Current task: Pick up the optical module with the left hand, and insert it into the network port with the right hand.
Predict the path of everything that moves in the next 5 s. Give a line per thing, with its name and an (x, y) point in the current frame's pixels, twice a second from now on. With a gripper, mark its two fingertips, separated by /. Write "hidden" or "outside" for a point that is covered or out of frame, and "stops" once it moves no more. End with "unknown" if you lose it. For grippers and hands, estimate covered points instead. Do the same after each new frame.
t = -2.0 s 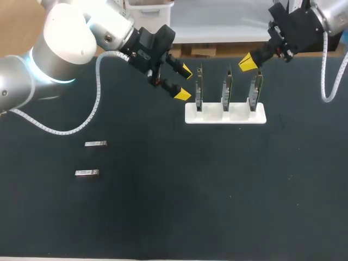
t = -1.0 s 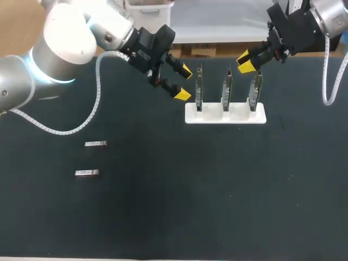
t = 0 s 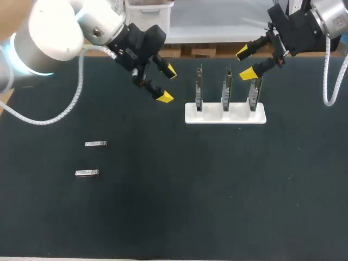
robot's left gripper: (174, 77)/(170, 99) (128, 87)/(124, 111) (97, 112)/(94, 139) (86, 125)/(83, 151) (88, 128)/(86, 154) (87, 132)/(86, 157) (90, 134)/(89, 159) (91, 135)/(91, 160) (91, 137)/(90, 163) (89, 143)/(89, 159) (91, 147)/(91, 151)

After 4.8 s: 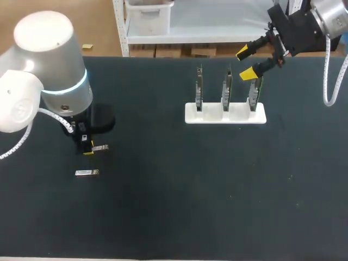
silver optical module: (98, 148) (107, 131) (142, 93) (178, 56) (209, 27) (222, 35) (231, 40) (236, 44) (238, 48) (236, 52) (234, 56)
robot's left gripper: (89, 149)/(89, 153) (97, 133)/(98, 137) (124, 79)/(125, 83) (169, 37)/(170, 40) (209, 32)/(210, 36) (224, 42)/(225, 45) (227, 46)/(227, 49) (235, 49)/(235, 53) (238, 55)/(238, 58) (236, 58)/(236, 61) (233, 61)/(233, 65)

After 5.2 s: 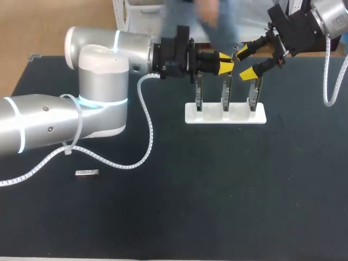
robot's right gripper: (242, 77)/(238, 59) (242, 77)/(238, 59) (242, 77)/(238, 59) (242, 77)/(238, 59) (242, 77)/(238, 59) (242, 77)/(238, 59) (241, 72)/(238, 54) (240, 66)/(237, 46) (237, 64)/(235, 44) (235, 63)/(232, 44) (234, 63)/(232, 44)

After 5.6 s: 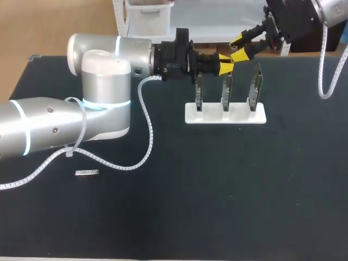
robot's left gripper: (232, 63)/(232, 66) (232, 64)/(232, 67) (231, 57)/(233, 74) (223, 56)/(226, 78) (223, 64)/(227, 85) (221, 67)/(224, 88) (221, 68)/(223, 89) stops

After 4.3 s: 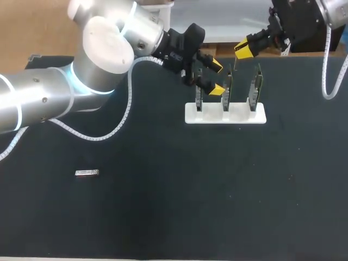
silver optical module: (236, 59) (236, 59) (233, 59) (229, 61) (229, 63) stops
robot's right gripper: (237, 55)/(237, 52) (238, 55)/(237, 52) (235, 56)/(234, 53) (231, 57)/(230, 54) (230, 59)/(229, 56) stops

